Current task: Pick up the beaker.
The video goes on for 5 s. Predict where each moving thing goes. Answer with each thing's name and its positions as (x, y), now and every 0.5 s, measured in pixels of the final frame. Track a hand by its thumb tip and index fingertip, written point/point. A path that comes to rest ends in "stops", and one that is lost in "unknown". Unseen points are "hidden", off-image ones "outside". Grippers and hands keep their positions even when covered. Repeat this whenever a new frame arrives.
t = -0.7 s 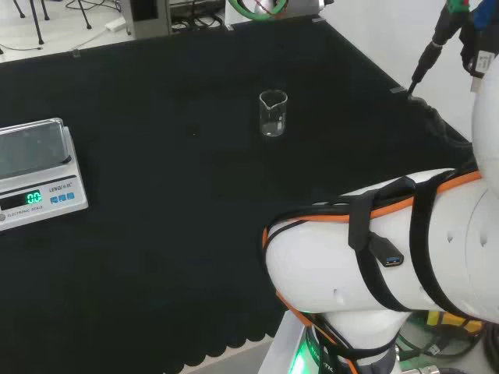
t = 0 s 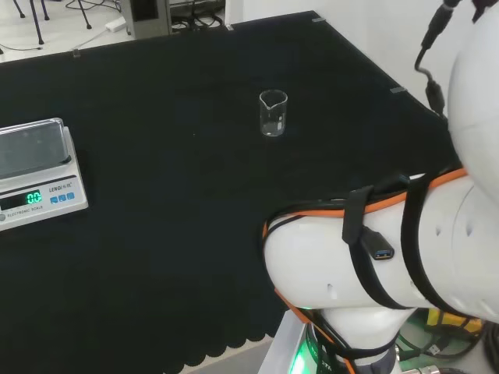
robot hand: outside outside (251, 76)/(277, 21) (253, 82)/(276, 26) (255, 89)/(276, 33) (255, 98)/(276, 44) (255, 107)/(276, 59) (256, 116)/(277, 73) (257, 119)/(274, 85) (258, 123)/(272, 97) (254, 117)/(266, 96)

